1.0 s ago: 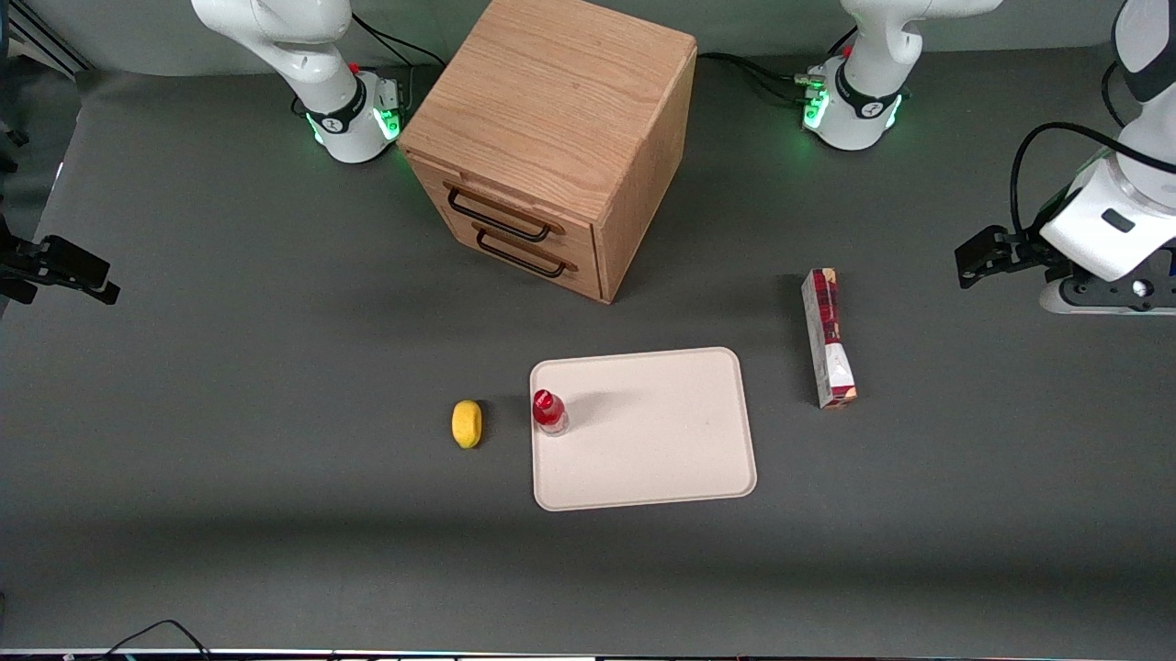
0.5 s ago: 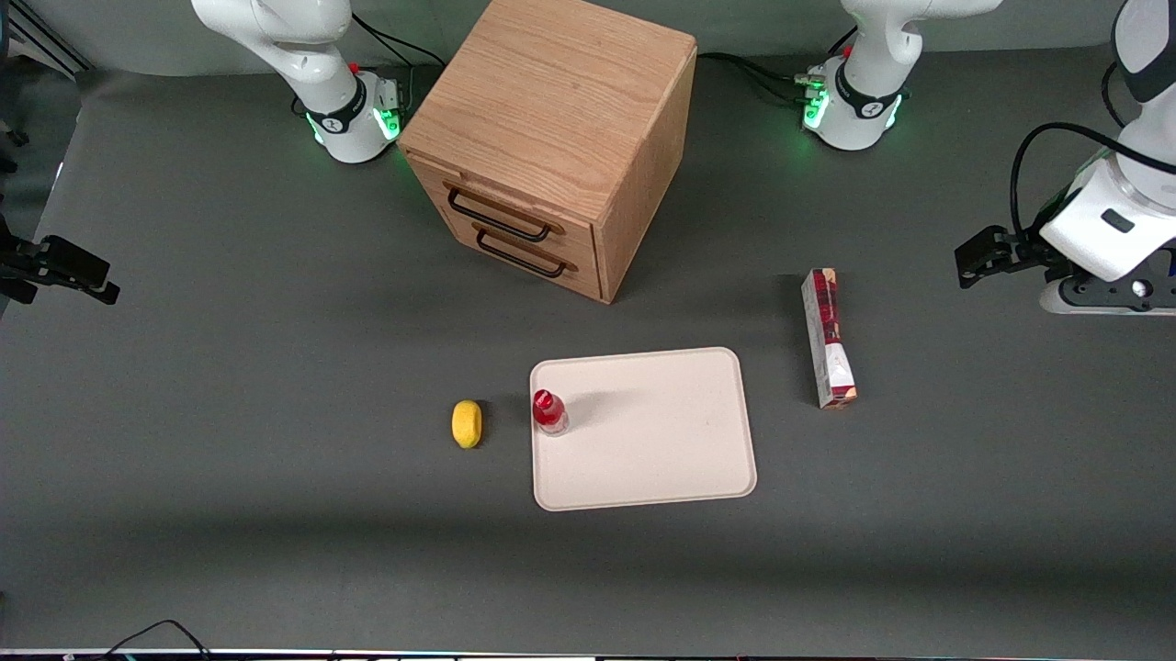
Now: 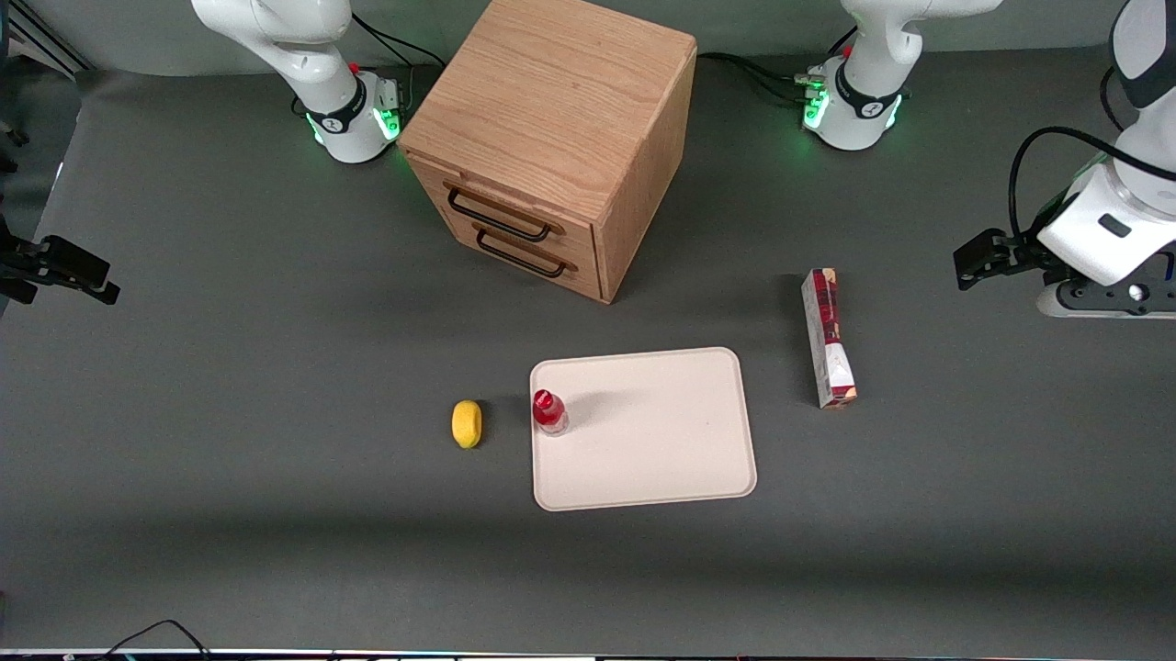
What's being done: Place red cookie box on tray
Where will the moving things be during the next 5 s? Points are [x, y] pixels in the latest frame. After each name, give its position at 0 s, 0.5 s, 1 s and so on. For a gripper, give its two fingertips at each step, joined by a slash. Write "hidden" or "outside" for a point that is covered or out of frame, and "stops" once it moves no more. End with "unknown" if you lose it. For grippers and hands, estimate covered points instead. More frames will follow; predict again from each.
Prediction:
gripper: [963, 283]/[1042, 283] [961, 285]/[1040, 285] [958, 281]/[1037, 281] [939, 279]/[1014, 280] [883, 307]/[948, 310] [849, 326]/[906, 330] [825, 326]/[878, 328] [808, 332]/[857, 334] [803, 327]/[852, 330] [812, 329]/[831, 330] [815, 334]/[819, 334]

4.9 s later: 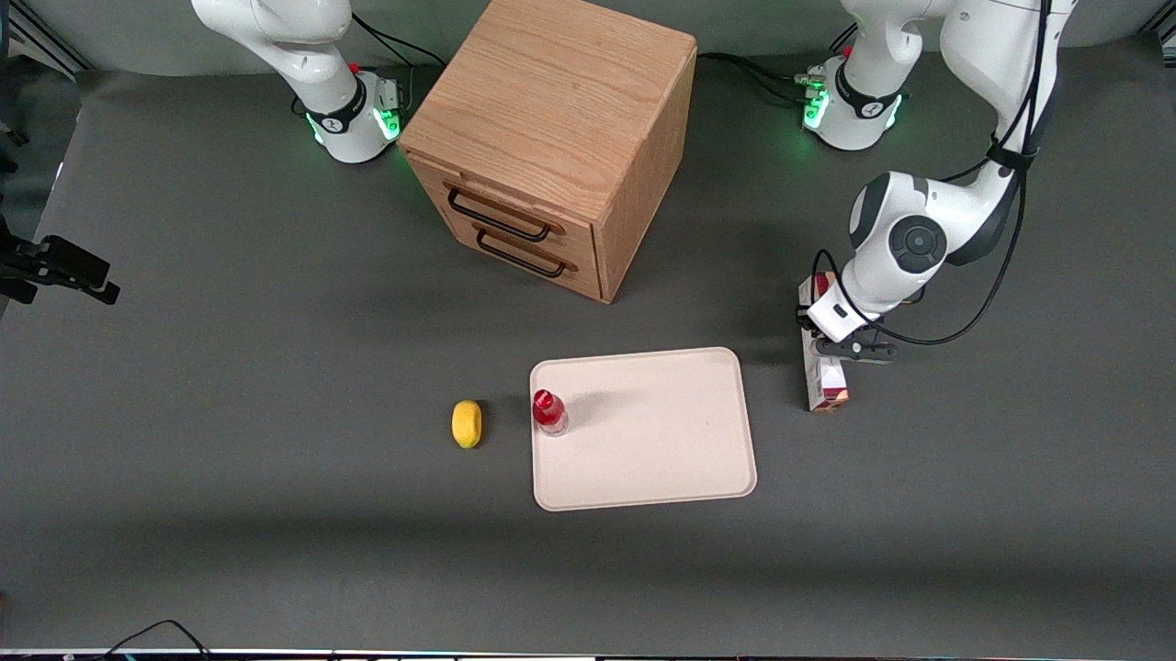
red cookie box: [823, 342] [830, 344] [823, 336] [809, 337] [766, 385] [738, 418] [734, 422] [730, 427] stops
gripper: [814, 332]/[819, 333] [828, 331]/[833, 332] [848, 306]/[853, 307] [790, 323]/[795, 323] [753, 385]/[758, 385] [723, 412]/[727, 412] [722, 424]/[727, 424] [719, 422]/[723, 421] [710, 416]/[720, 416] [692, 415]/[740, 413] [713, 405]/[769, 402]

